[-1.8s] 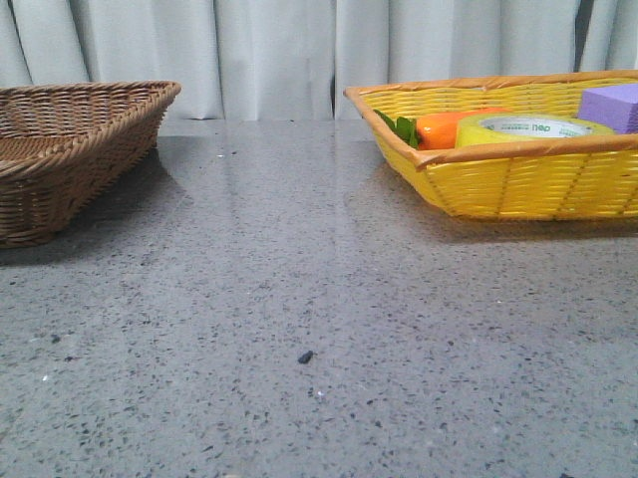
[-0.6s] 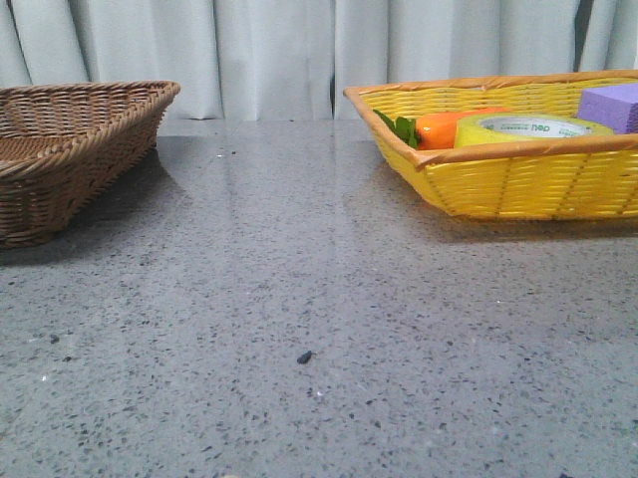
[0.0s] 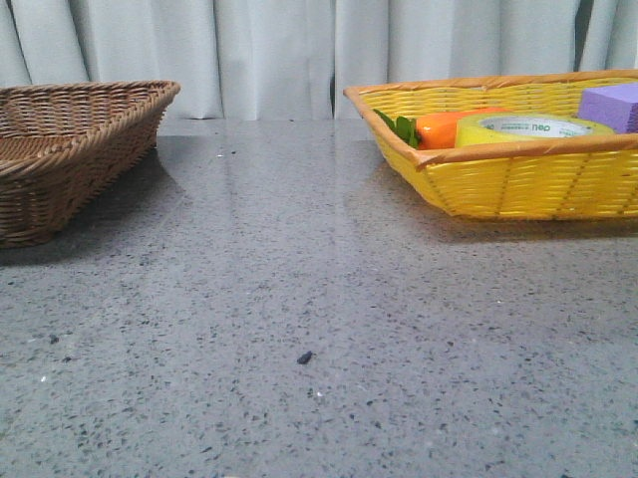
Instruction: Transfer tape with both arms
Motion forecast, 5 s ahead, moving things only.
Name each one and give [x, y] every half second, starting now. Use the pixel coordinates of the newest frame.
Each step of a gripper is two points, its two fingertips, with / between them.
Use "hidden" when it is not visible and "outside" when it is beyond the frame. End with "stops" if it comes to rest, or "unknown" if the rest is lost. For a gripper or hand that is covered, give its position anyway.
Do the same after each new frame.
yellow tape roll: [535, 157] [535, 157] [535, 157] [535, 157] [536, 153] [538, 143] [540, 133] [489, 63] [343, 73] [278, 157] [269, 183]
robot's right gripper: outside outside outside outside outside [515, 120]/[557, 116] [524, 137]/[537, 136] outside outside [277, 150]/[290, 148] [261, 126]/[291, 122]

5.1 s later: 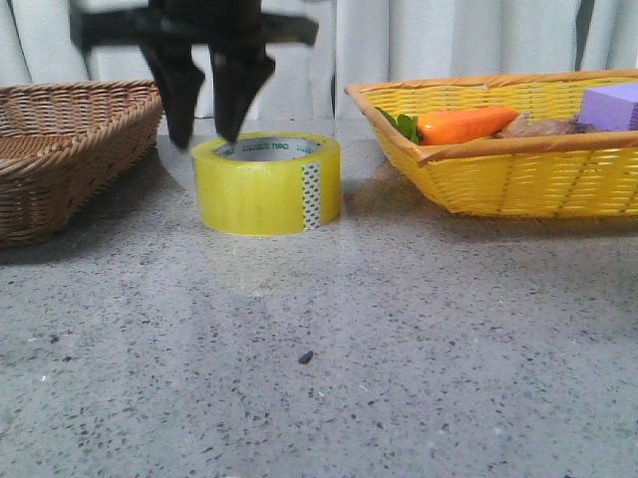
yellow tape roll: [267, 183] [267, 183] [267, 183] [267, 183] [267, 183] [266, 181] [264, 177] [173, 0] [0, 0] [0, 133] [0, 156]
robot's left gripper: outside outside outside [256, 78]/[296, 93] [304, 173]/[339, 192] [315, 192]/[344, 208] [322, 194]/[335, 202] outside [7, 5]/[23, 10] [20, 147]/[39, 153] outside/[37, 82]
robot's right gripper: [255, 88]/[286, 86] outside outside outside outside outside outside outside outside outside outside

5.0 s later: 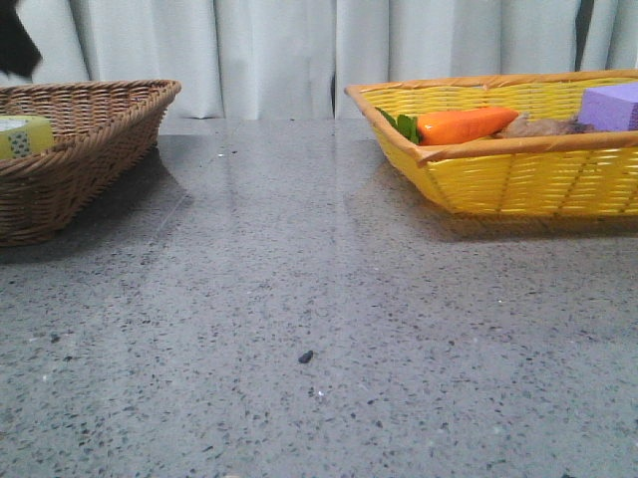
robot's left gripper: outside/[37, 82] outside outside outside outside outside outside outside stops

